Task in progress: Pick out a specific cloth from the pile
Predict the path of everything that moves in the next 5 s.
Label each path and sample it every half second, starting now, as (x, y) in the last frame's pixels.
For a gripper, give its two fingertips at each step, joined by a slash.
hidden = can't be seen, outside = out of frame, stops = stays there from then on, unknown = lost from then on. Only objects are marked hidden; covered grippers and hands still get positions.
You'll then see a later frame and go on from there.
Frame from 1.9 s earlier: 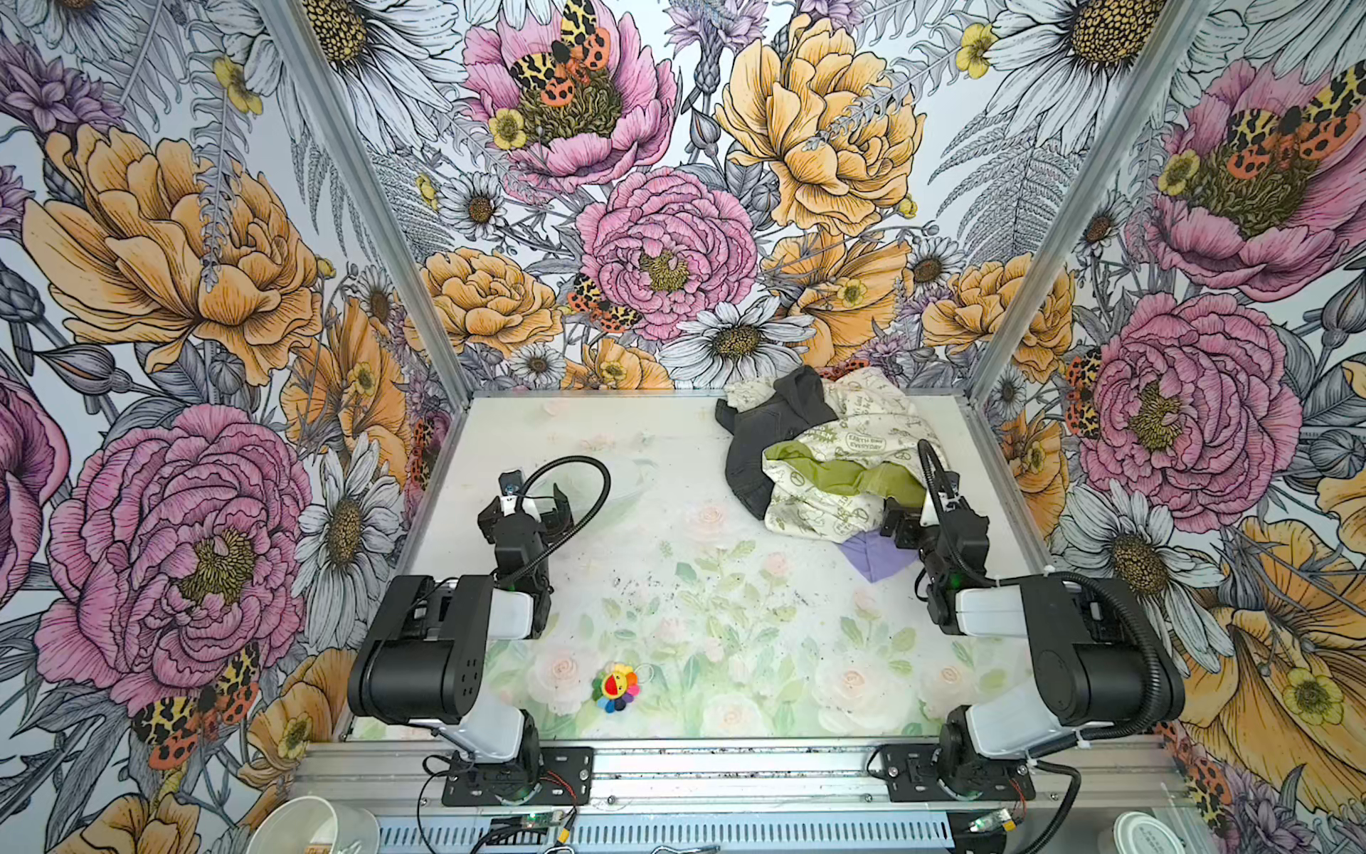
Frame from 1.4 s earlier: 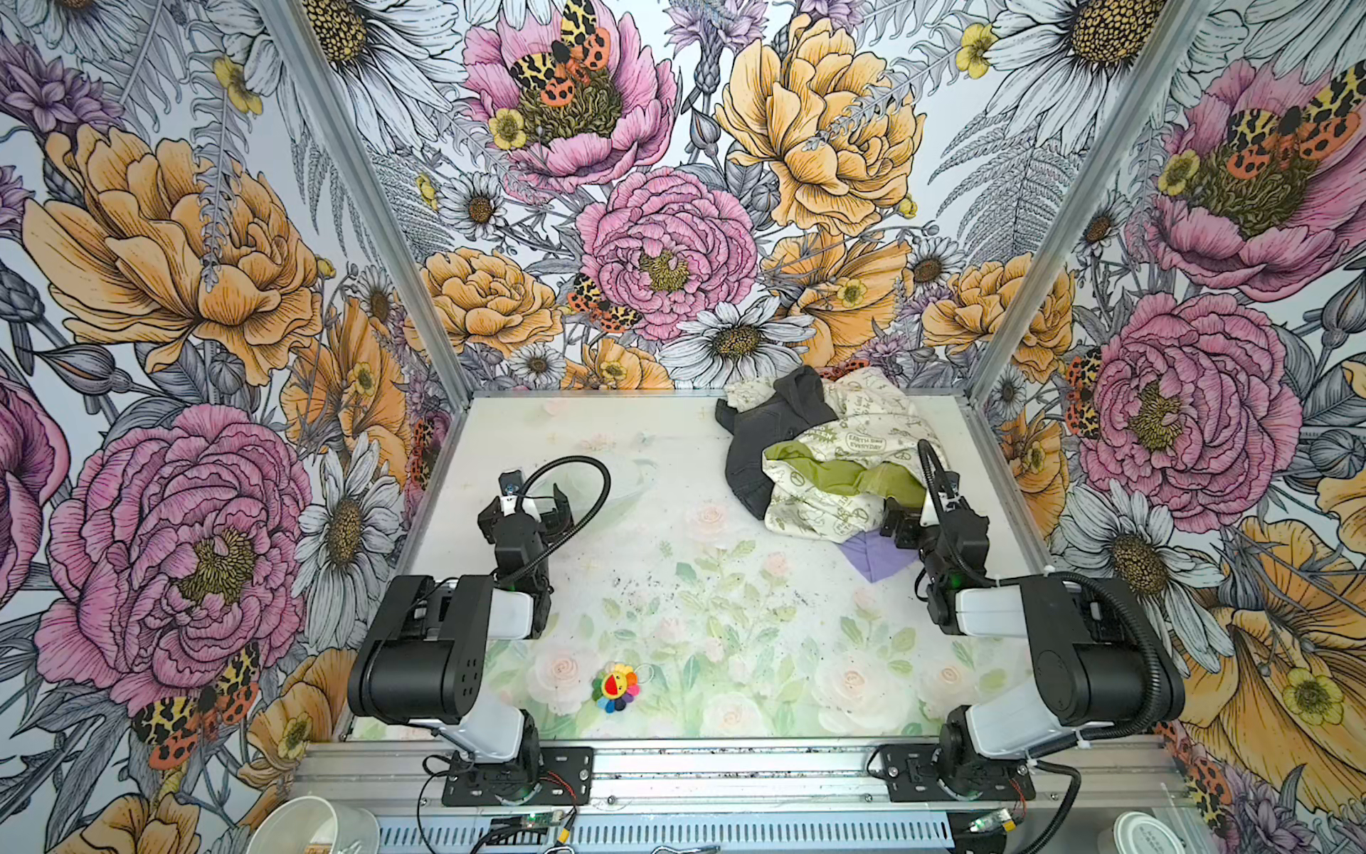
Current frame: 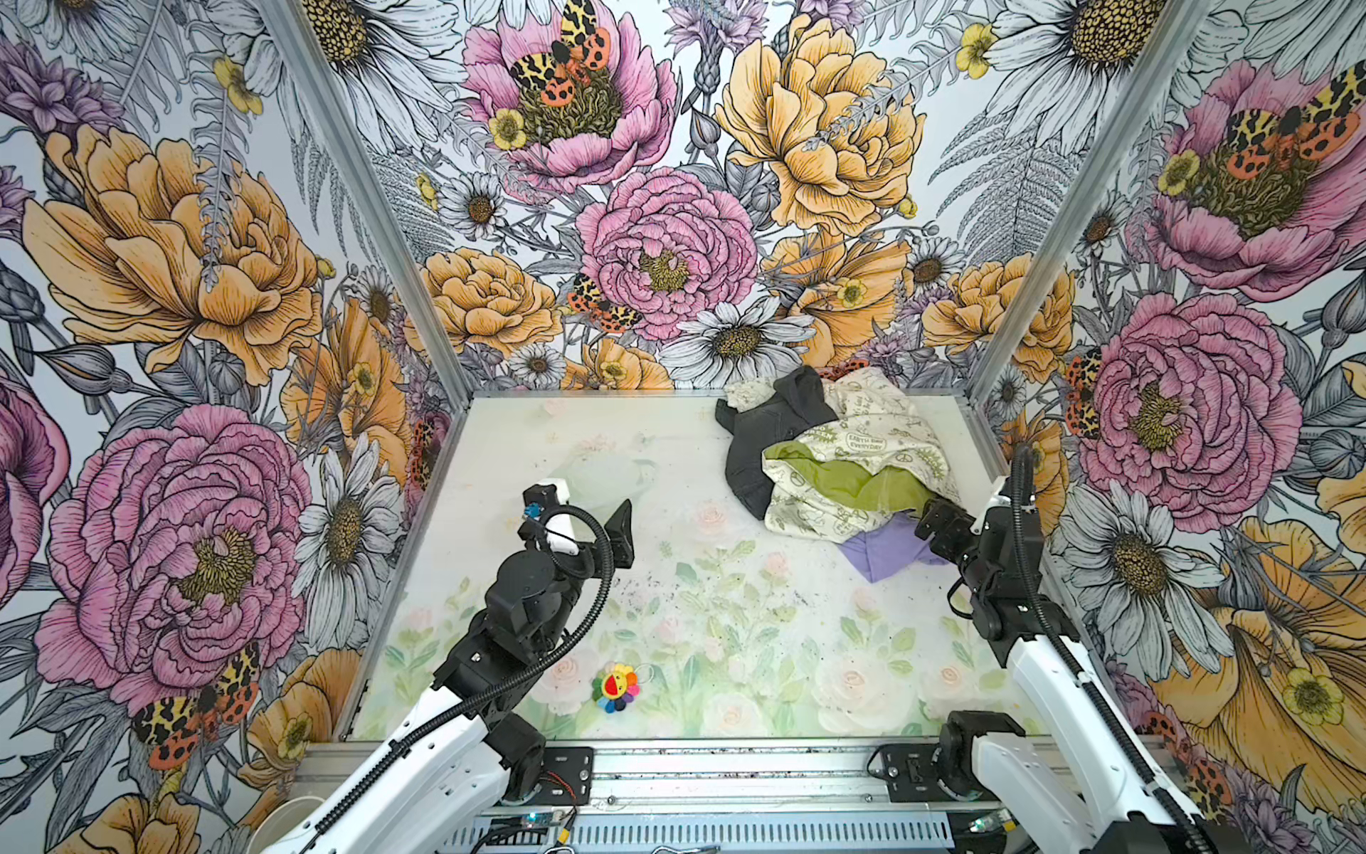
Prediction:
purple cloth: (884, 544) (884, 544) (884, 544) (889, 531) (896, 514) (900, 494) (899, 468) (897, 446) (906, 422) (908, 421) (836, 442)
cream patterned cloth with green lining: (850, 459) (850, 459) (850, 459) (847, 455) (843, 451) (837, 444) (828, 432) (816, 439) (814, 444) (819, 444) (836, 446)
left gripper: (566, 480)/(628, 500) (625, 497)/(684, 527) (638, 503)/(697, 533) (641, 505)/(700, 534) (645, 505)/(703, 535) stops
right gripper: (916, 527)/(937, 497) (905, 546)/(922, 521) (901, 547)/(915, 529) (906, 518)/(917, 502) (914, 482)/(922, 467) (920, 444)/(926, 430) (925, 401)/(930, 388) (933, 360)/(941, 349) (961, 308)/(970, 298) (943, 280)/(952, 269) (844, 288)/(852, 279)

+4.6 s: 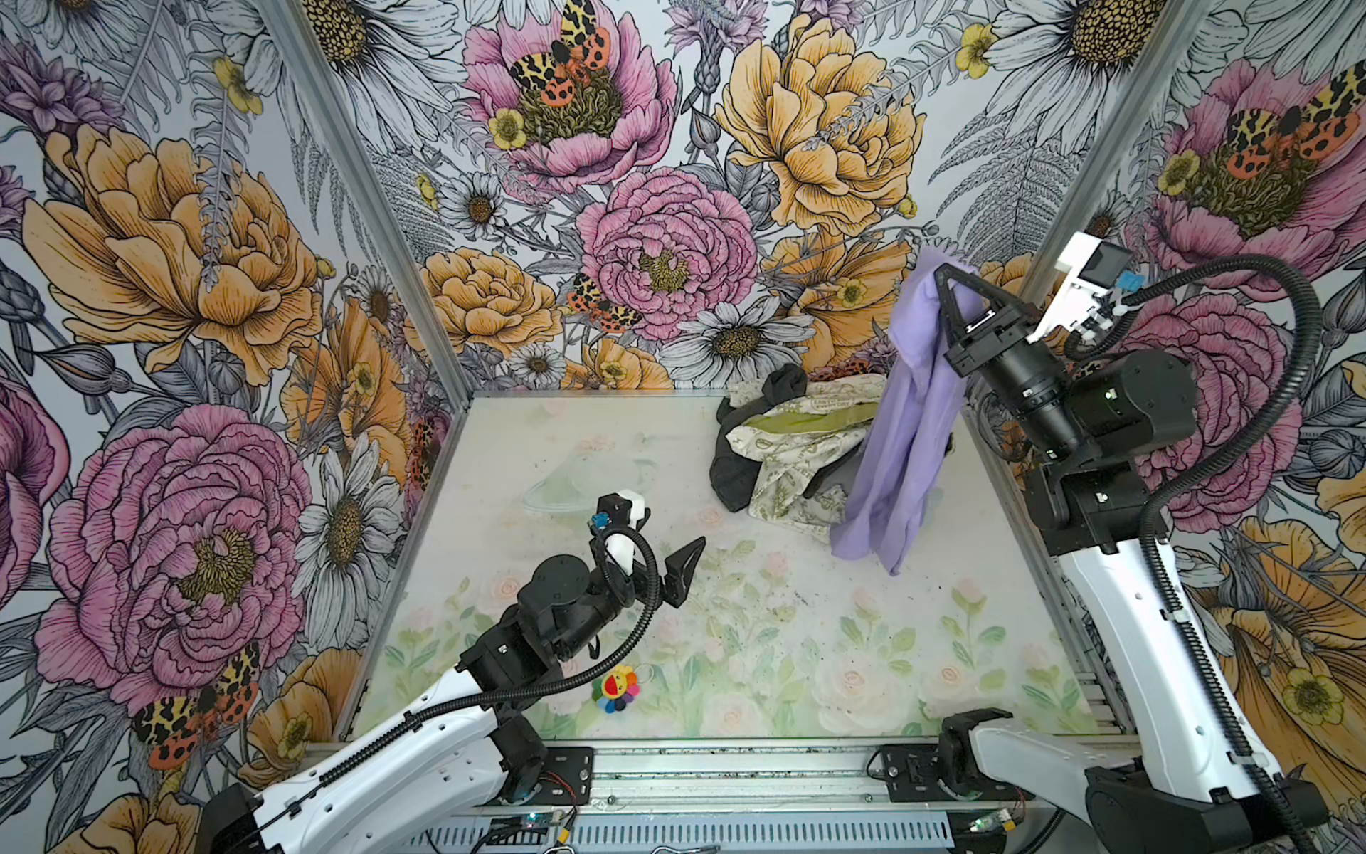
purple cloth: (907, 423) (819, 447) (766, 503) (759, 530) (765, 534) (763, 529) (762, 527) (765, 535) (712, 514) (612, 420) (575, 440)
cream patterned cloth with green lining: (820, 444) (840, 446) (841, 450) (843, 456) (845, 459) (845, 459) (845, 459) (839, 464) (816, 500) (796, 502) (794, 502)
left gripper: (649, 506)/(706, 536) (657, 504)/(710, 536) (645, 499)/(700, 525) (658, 496)/(708, 516) (727, 495)/(759, 523) (796, 514)/(818, 541) (820, 522)/(834, 541) (800, 495)/(809, 507) (703, 423)/(714, 433) (602, 333)/(615, 341) (564, 333)/(581, 333)
right gripper: (937, 275)/(946, 265) (821, 291)/(829, 283) (715, 414)/(723, 405) (772, 488)/(767, 460) (836, 496)/(829, 459) (883, 491)/(882, 451) (902, 490)/(904, 449) (903, 491)/(905, 450) (905, 491)/(907, 450) (902, 487)/(902, 444) (897, 487)/(896, 444)

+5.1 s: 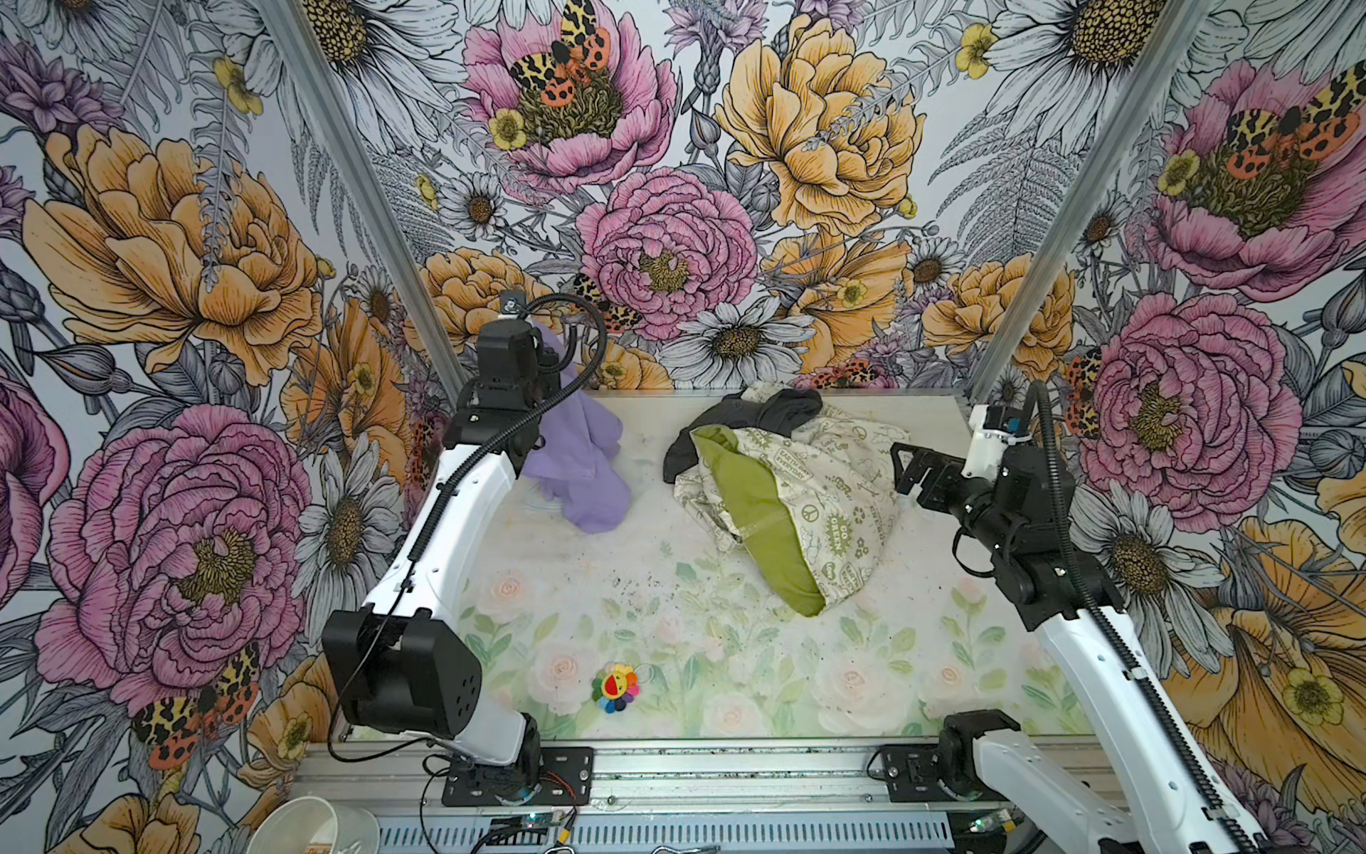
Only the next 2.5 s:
left gripper: (557, 333)/(574, 331) (528, 419)/(569, 419) (493, 508)/(555, 502) (493, 517)/(553, 508) (497, 491)/(557, 483) (497, 493)/(557, 485)
right gripper: (896, 487)/(894, 444) (894, 508)/(893, 468) (892, 536)/(896, 497) (881, 544)/(890, 508) (879, 525)/(890, 489) (879, 525)/(890, 489)

